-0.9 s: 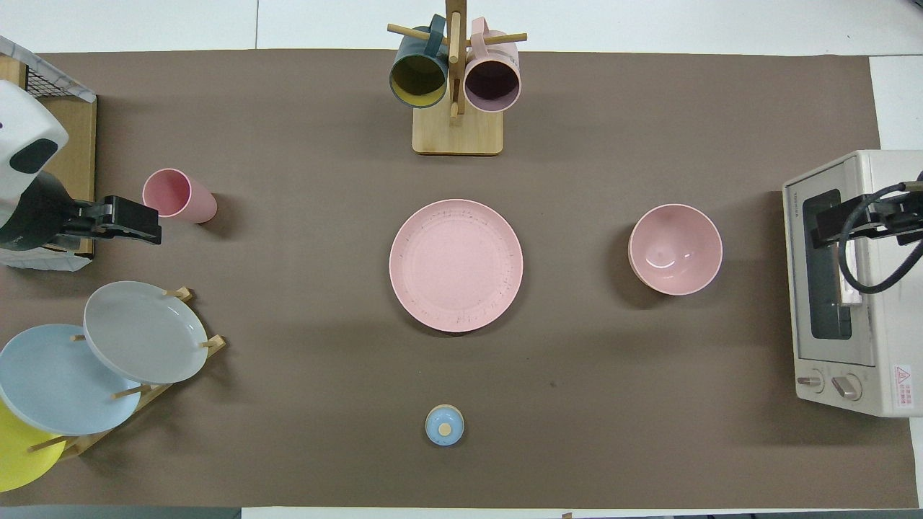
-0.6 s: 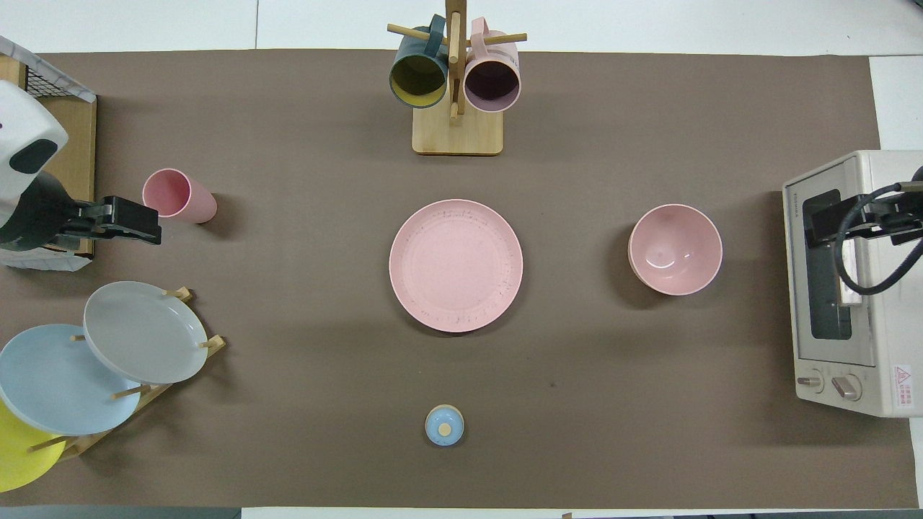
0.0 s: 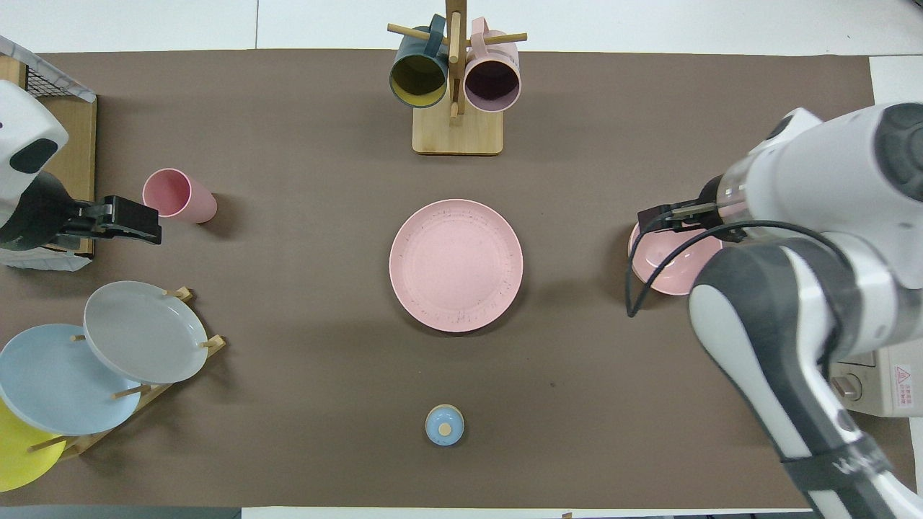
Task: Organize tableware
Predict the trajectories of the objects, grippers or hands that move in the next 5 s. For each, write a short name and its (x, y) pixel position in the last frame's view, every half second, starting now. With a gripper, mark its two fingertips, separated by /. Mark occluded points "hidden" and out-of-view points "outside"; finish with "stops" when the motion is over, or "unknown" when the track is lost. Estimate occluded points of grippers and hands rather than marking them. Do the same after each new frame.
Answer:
pink bowl: (675, 249) (675, 249) hidden hidden (459, 265) stops
robot's left gripper: (153, 234)/(75, 239) (148, 233)/(70, 239) (148, 233)/(70, 239) (148, 233)/(70, 239) (147, 233)/(70, 239) (147, 233)/(70, 239) (147, 233)/(70, 239) (147, 233)/(70, 239) (156, 223)/(82, 233) (194, 186)/(136, 195) (210, 190)/(156, 198)
robot's right gripper: (707, 216)/(644, 224) (639, 241)/(592, 248) (619, 252)/(613, 253) (556, 240)/(553, 241) (420, 262)/(417, 263) (420, 267)/(416, 268) (502, 214)/(452, 216) (793, 206)/(717, 217) (858, 230)/(785, 239) (867, 235)/(795, 243) (871, 235)/(798, 242)

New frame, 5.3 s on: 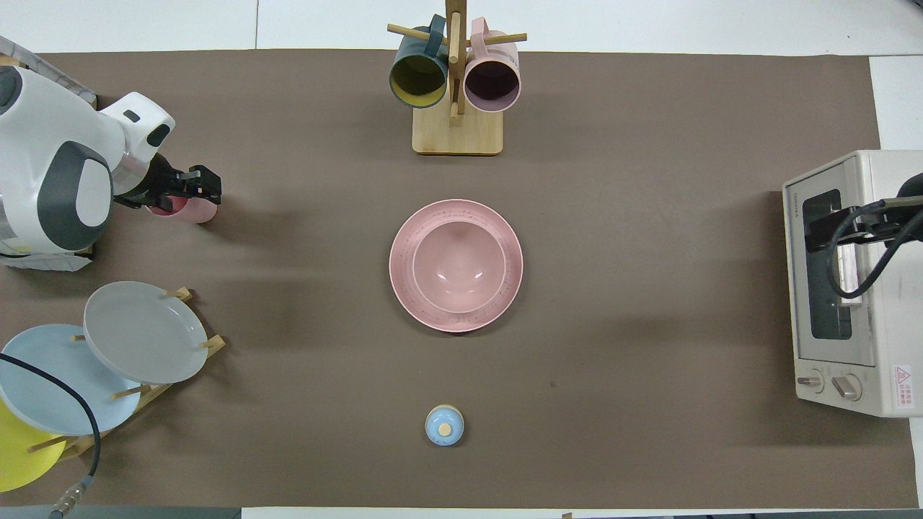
pink cup: (179, 196) (182, 190) (263, 195) (398, 218) hidden hidden (457, 261) stops
robot's left gripper: (213, 197)/(167, 204) (193, 196)/(190, 196) (274, 166)/(271, 167) (460, 217)/(457, 218) (461, 237)/(459, 239) (469, 252)/(467, 253) (470, 236)/(438, 253) (280, 175)/(210, 203) (115, 215)/(38, 229) (148, 231)/(72, 239) (154, 231)/(75, 238)
robot's right gripper: (883, 236)/(810, 241) (899, 237)/(826, 240) (898, 236)/(825, 241) (911, 245)/(835, 243) (907, 246)/(831, 242) (902, 244)/(825, 242) (884, 241)/(808, 241) stops

